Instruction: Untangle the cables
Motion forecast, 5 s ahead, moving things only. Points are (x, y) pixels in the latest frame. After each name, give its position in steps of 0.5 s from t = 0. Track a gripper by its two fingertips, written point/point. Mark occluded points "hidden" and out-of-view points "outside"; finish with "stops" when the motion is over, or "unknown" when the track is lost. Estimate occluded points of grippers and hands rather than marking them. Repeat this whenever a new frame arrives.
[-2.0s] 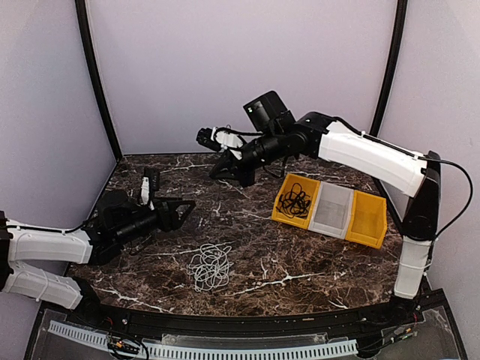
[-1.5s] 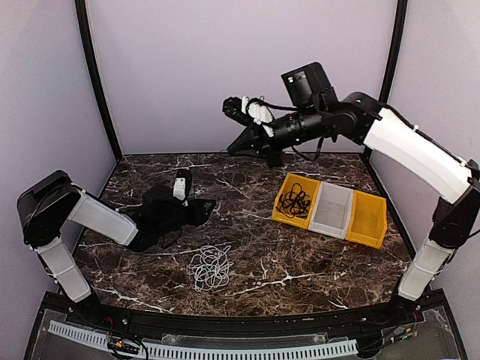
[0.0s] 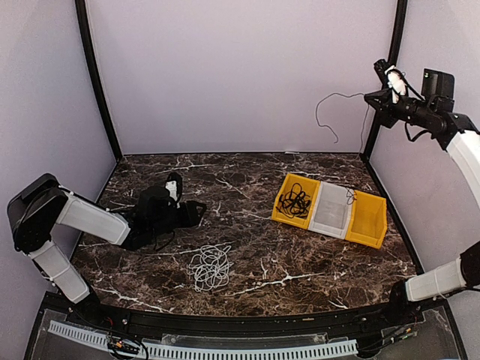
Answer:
thin dark cable: (350, 144) (346, 178) (346, 184) (337, 200) (332, 204) (330, 207) stops
robot's left gripper: (192, 208)/(205, 206) (193, 211)/(206, 209) (193, 214)/(206, 212) (194, 214)/(207, 212) (194, 214)/(207, 213) (192, 214)/(206, 213) (190, 209)/(205, 208) (182, 214)/(197, 214) (175, 238)/(189, 237) (180, 264)/(190, 260) (186, 270)/(190, 268)
robot's right gripper: (365, 98)/(365, 98) (361, 142)/(362, 142) (364, 146)/(364, 146) (356, 170)/(356, 170) (339, 189)/(339, 189) (336, 197)/(337, 196) (344, 179)/(351, 173) (282, 200)/(285, 192) (227, 243)/(228, 236) (221, 256)/(222, 248) (222, 276)/(219, 261)

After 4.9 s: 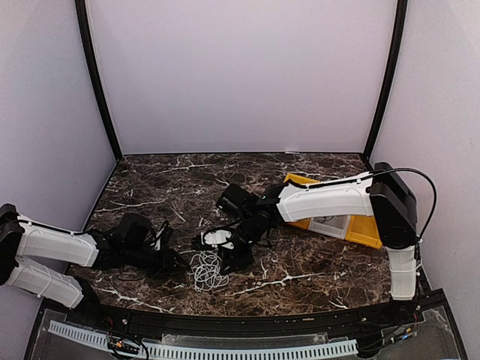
thin dark cable: (208, 265) (204, 263) (196, 237) (178, 173) (177, 181) (182, 213) (182, 214) (182, 214) (182, 198) (172, 115) (199, 160)
white cable: (209, 266) (206, 264) (204, 241) (192, 204) (182, 205) (188, 219) (188, 220) (188, 220) (189, 221) (195, 232) (194, 236)
white cable: (209, 269) (209, 269) (209, 263) (210, 261) (215, 259) stops
white cable: (210, 272) (209, 273) (210, 268) (211, 265) (219, 264) (220, 262) stops
robot's left gripper: (184, 270)/(190, 267) (191, 252)/(191, 252) (184, 231)/(185, 231) (160, 144)/(160, 143) (171, 158)/(171, 158) (181, 194)/(182, 194) (183, 193)/(183, 193) (183, 193)/(183, 193) (184, 187)/(185, 187) (152, 101)/(153, 100) (187, 159)/(188, 159)
robot's right gripper: (222, 274)/(220, 260) (209, 272)/(205, 251) (212, 271)/(211, 267) (212, 269)/(212, 269) (226, 261)/(225, 251) (222, 234)/(224, 219) (211, 223)/(214, 213) (212, 219)/(214, 214) (214, 221)/(214, 220) (240, 251)/(240, 250) (242, 206)/(244, 193)

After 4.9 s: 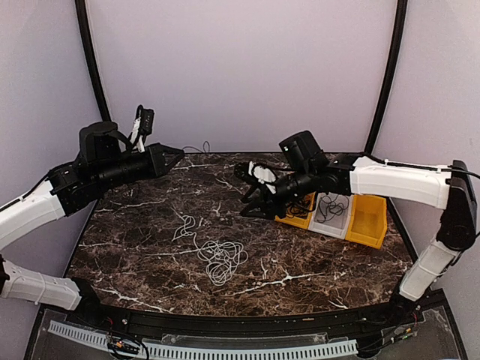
thin dark cable: (197, 155) (219, 190) (251, 187) (282, 184) (330, 195) (339, 203) (335, 208) (333, 211) (332, 211) (332, 211) hidden
robot's left gripper: (183, 154)/(184, 153) (209, 176)/(210, 176) (220, 183)/(220, 183) (212, 189)/(219, 188) (212, 196)/(220, 195) (211, 197)/(219, 196) (206, 197)/(214, 197) (199, 203)/(208, 203) (179, 221)/(189, 220) (159, 229)/(169, 225) (155, 230)/(164, 226)
robot's right gripper: (242, 214)/(244, 202) (239, 181)/(243, 164) (233, 189)/(234, 186) (267, 171)/(267, 170) (347, 169)/(347, 169) (338, 190)/(339, 190) (333, 203)/(335, 201) (342, 198)/(350, 187) (279, 192)/(283, 179) (201, 227)/(205, 216) (198, 249)/(203, 240)

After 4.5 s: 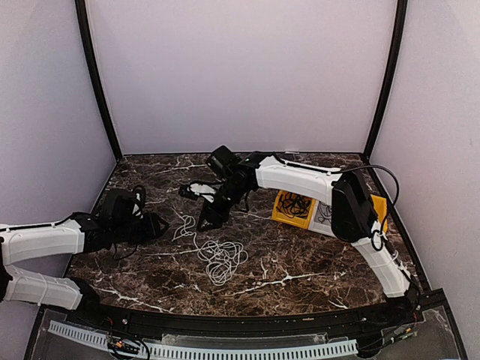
white cable: (194, 236) (194, 235) (193, 235) (195, 231) (200, 225) (204, 220) (207, 220) (206, 220) (210, 214) (231, 185) (264, 165)
robot's left gripper: (158, 229)/(168, 225) (155, 231)/(164, 226) (155, 230)/(164, 226) (163, 225)/(175, 222) (187, 208)/(199, 210) (172, 207)/(185, 203) (175, 221)/(186, 219) (196, 224)/(203, 222) (194, 220)/(201, 219) (199, 222)/(199, 222) (203, 209)/(209, 208)
robot's right gripper: (200, 230)/(204, 218) (197, 249)/(202, 241) (192, 247)/(194, 244) (190, 228)/(190, 228) (195, 192)/(195, 192) (204, 204)/(204, 204) (205, 202)/(205, 201) (206, 203)/(206, 203) (207, 204)/(207, 203) (221, 180)/(221, 180) (280, 115)/(280, 115)

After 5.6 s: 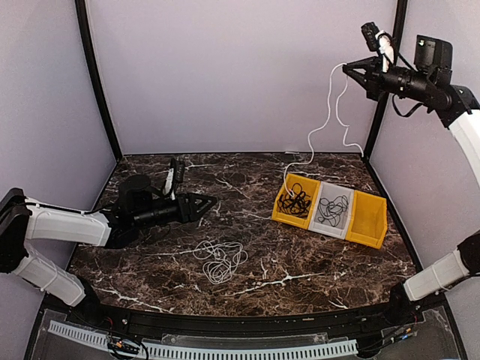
white cable: (326, 129) (365, 117) (395, 137) (384, 175) (367, 210) (365, 222) (365, 224) (365, 224) (365, 224) hidden hidden
robot's left gripper: (207, 200)/(216, 201) (208, 205)/(217, 205) (208, 209)/(218, 209) (210, 212)/(221, 212) (210, 211)/(220, 212) (208, 211)/(219, 211) (206, 213)/(217, 214) (192, 216)/(204, 216) (160, 224)/(173, 220) (144, 214)/(158, 210) (144, 215)/(158, 211)
robot's right gripper: (344, 69)/(344, 68) (381, 60)/(381, 60) (412, 79)/(413, 78) (402, 124)/(402, 124) (379, 177)/(379, 177) (370, 207)/(370, 207) (369, 207)/(376, 206) (352, 167)/(362, 160) (238, 207)/(241, 197) (203, 259)/(205, 247) (203, 250)/(206, 240)

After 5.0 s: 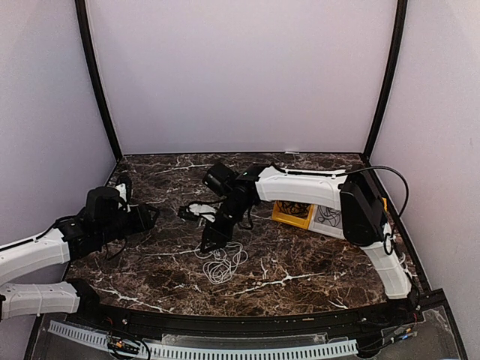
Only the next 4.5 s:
white cable: (217, 259) (217, 258) (217, 257) (217, 236) (220, 202) (250, 147) (330, 82) (341, 118) (368, 154) (377, 185)
white cable: (223, 263) (223, 263) (223, 263) (227, 255) (232, 246) (231, 248) stops
robot's left gripper: (144, 215)/(158, 211) (147, 217)/(161, 212) (148, 217)/(161, 213) (183, 214)/(196, 221) (220, 211)/(228, 216) (233, 222)/(233, 223) (229, 226)/(229, 226) (225, 212)/(234, 218) (214, 201)/(225, 206) (212, 205)/(224, 210)
robot's right gripper: (203, 252)/(206, 242) (207, 248)/(211, 236) (209, 243)/(209, 243) (217, 193)/(217, 192) (224, 185)/(224, 185) (261, 116)/(261, 115) (344, 47)/(344, 47) (346, 103)/(346, 103) (388, 131)/(389, 131) (392, 163)/(392, 163)

